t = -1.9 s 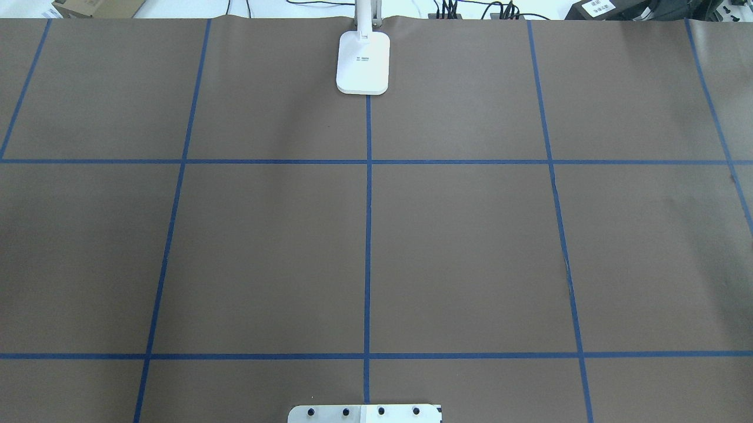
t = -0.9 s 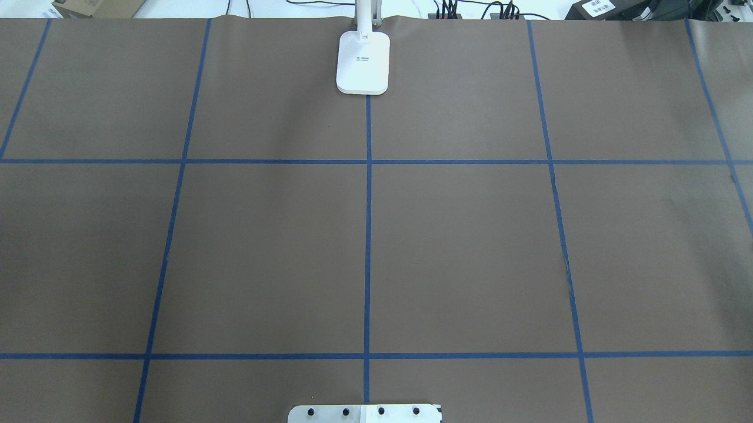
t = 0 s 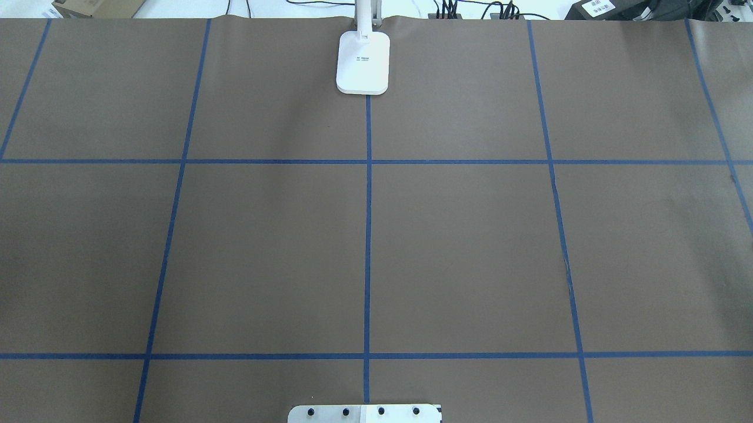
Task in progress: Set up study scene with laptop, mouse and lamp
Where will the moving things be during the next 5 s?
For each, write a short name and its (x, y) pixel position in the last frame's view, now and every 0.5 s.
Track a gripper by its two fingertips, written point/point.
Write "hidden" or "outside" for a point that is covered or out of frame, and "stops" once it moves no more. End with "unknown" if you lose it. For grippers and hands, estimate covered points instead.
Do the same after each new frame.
open grey laptop: hidden hidden hidden hidden hidden hidden hidden (1, 254) (90, 200) (205, 159) (317, 180)
robot's left gripper: outside outside outside outside outside outside outside outside outside (172, 86)/(172, 83) (323, 94)/(324, 92)

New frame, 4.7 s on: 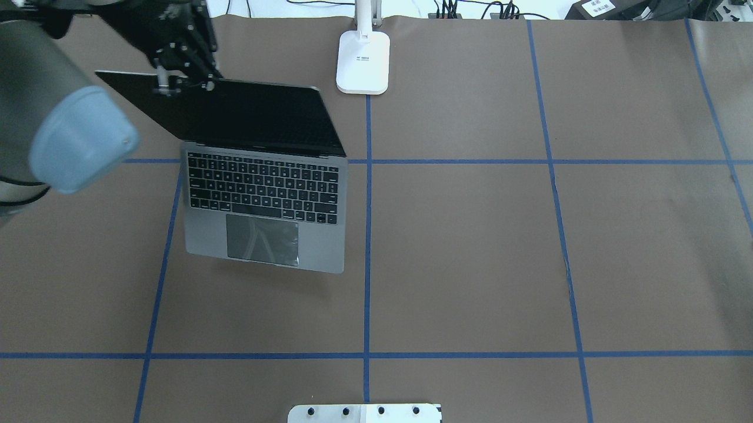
open grey laptop: (247, 169) (354, 185) (376, 184) (367, 155) (359, 147) stops
robot's left gripper: (244, 90)/(245, 87) (355, 113)/(355, 110) (391, 110)/(392, 108) (379, 83)/(379, 80) (368, 78)/(368, 76) (364, 80)/(364, 78) (361, 77)/(361, 74) (349, 87)/(351, 68) (297, 101)/(306, 52) (191, 148)/(221, 101) (83, 202)/(137, 172)

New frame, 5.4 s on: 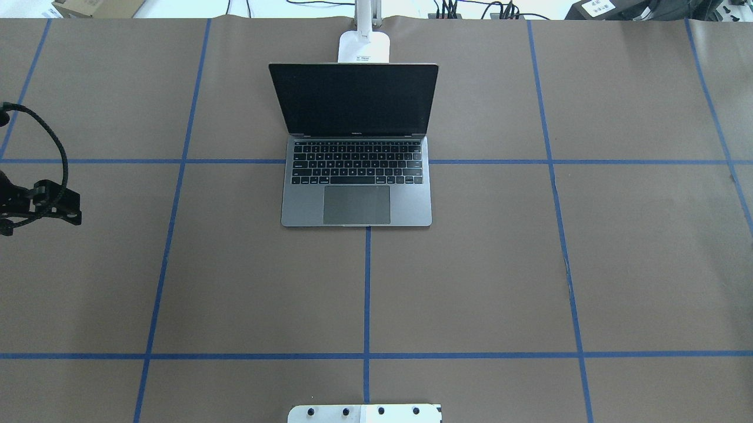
robot's left gripper: (18, 228)/(81, 217) outside/(47, 227) outside outside outside outside outside outside stops

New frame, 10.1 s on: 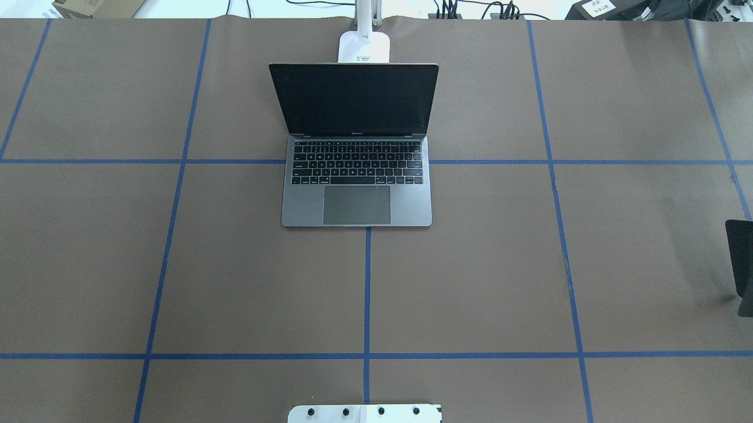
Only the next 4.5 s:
black mouse pad: (745, 266) (684, 239) (605, 227) (556, 220) (535, 217) (514, 214) (500, 211) stops
robot's right gripper: outside (698, 209)/(698, 209) (607, 192)/(607, 192) (544, 180)/(544, 181) (504, 170)/(504, 170) (477, 138)/(488, 154) (485, 88)/(495, 114) (537, 81)/(550, 109) (600, 116)/(621, 142) (683, 131)/(712, 146)

